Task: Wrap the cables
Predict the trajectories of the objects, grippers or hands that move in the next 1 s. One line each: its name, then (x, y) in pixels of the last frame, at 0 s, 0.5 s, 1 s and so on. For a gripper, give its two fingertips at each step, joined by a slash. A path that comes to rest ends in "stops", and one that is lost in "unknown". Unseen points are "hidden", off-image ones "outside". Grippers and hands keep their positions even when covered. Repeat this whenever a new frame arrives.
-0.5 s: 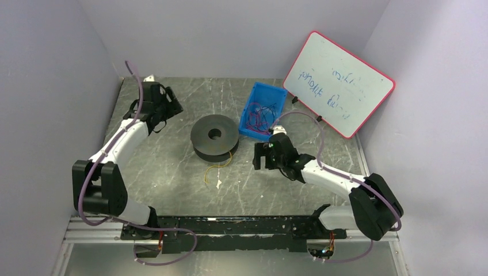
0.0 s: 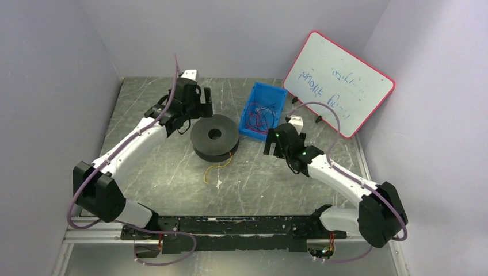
robot's left gripper: (189, 109)/(211, 109) (203, 110)/(225, 119) (192, 130)/(212, 142)
robot's right gripper: (268, 146)/(289, 149) (275, 132)/(297, 135) (289, 130)/(312, 134)

